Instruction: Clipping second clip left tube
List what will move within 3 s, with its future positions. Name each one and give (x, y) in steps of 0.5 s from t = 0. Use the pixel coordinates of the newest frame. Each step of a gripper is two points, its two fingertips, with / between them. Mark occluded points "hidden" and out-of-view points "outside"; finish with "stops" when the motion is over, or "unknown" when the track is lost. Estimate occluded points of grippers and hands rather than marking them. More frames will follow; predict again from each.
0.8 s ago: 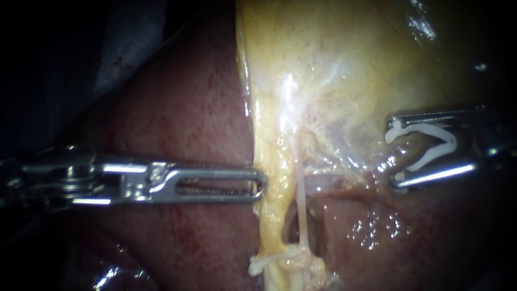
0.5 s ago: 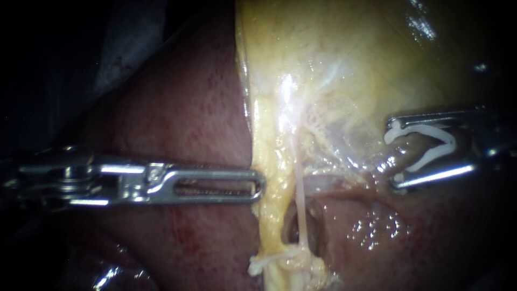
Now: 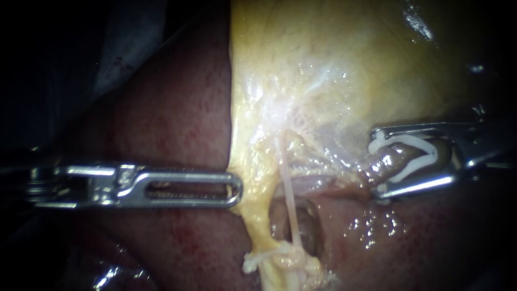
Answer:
white surgical clip: (403, 162) (356, 199) (308, 233) (285, 244) (268, 248) (255, 250) (250, 249)
right gripper: (372, 133)/(376, 197) (326, 171)/(331, 235) (281, 206)/(282, 268) (259, 220)/(260, 276) (243, 228)/(245, 278) (231, 236)/(233, 275) (226, 243)/(227, 265)

